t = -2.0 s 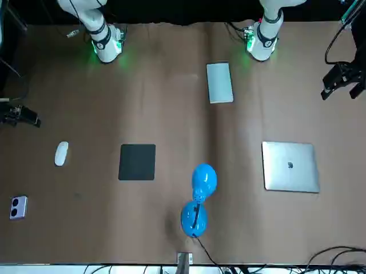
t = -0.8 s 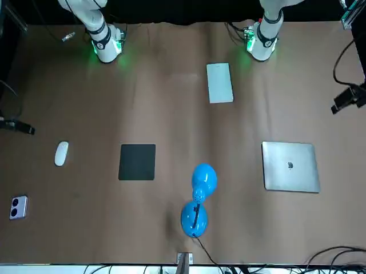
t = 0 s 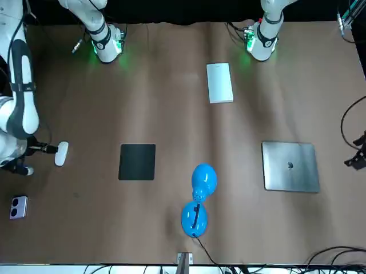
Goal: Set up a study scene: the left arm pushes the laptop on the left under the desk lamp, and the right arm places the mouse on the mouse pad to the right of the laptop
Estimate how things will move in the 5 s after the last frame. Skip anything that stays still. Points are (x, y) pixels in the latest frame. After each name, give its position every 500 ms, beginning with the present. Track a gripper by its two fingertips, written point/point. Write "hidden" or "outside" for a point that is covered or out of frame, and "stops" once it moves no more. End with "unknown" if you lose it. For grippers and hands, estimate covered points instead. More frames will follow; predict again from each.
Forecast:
silver laptop: (290, 167) (290, 167) (290, 167) (290, 167) (290, 167) (287, 168) (274, 170) (253, 168) (239, 168) (227, 165) (214, 162)
white computer mouse: (61, 154) (61, 154) (61, 154) (61, 154) (61, 154) (61, 154) (61, 154) (62, 156) (68, 167) (90, 166) (113, 165)
left gripper: (58, 150)/(54, 151) (62, 147)/(57, 147) (65, 146)/(59, 146) (67, 148)/(59, 147) (68, 150)/(60, 148) (69, 151)/(60, 149) (69, 153)/(58, 150) (70, 156)/(59, 153) (76, 164)/(64, 161) (98, 163)/(86, 160) (119, 162)/(108, 160)
right gripper: (355, 143)/(346, 164) (336, 157)/(334, 179) (320, 162)/(323, 183) (318, 159)/(321, 180) (316, 156)/(320, 177) (312, 155)/(316, 177) (298, 157)/(301, 179) (277, 157)/(279, 181) (263, 156)/(265, 180) (252, 152)/(253, 176) (240, 149)/(241, 172)

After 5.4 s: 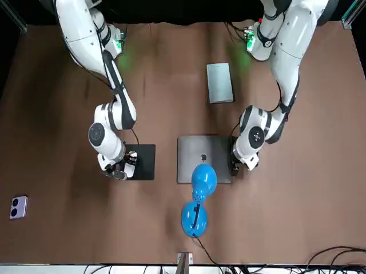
silver laptop: (204, 159) (196, 157) (188, 155) stops
left gripper: (137, 161)/(125, 159) (139, 160)/(127, 159) (140, 159)/(129, 158) (139, 161)/(127, 160) (123, 167)/(117, 164) (81, 165)/(79, 160) (54, 151)/(51, 146) (52, 136)/(49, 132) (48, 134)/(45, 129) (45, 128)/(42, 123) (42, 127)/(39, 121)
right gripper: (230, 146)/(231, 169) (222, 144)/(222, 167) (215, 142)/(215, 165) (218, 145)/(219, 168) (230, 150)/(232, 173) (255, 155)/(256, 178) (285, 153)/(281, 176) (303, 153)/(296, 169) (310, 151)/(312, 154) (310, 137)/(333, 134) (324, 106)/(351, 106)

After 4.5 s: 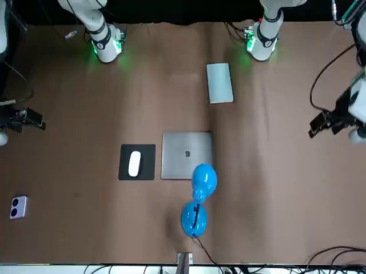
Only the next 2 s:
right gripper: (311, 136)/(334, 132) (325, 104)/(353, 104) (326, 93)/(354, 94) (325, 92)/(354, 92) (325, 96)/(353, 97)

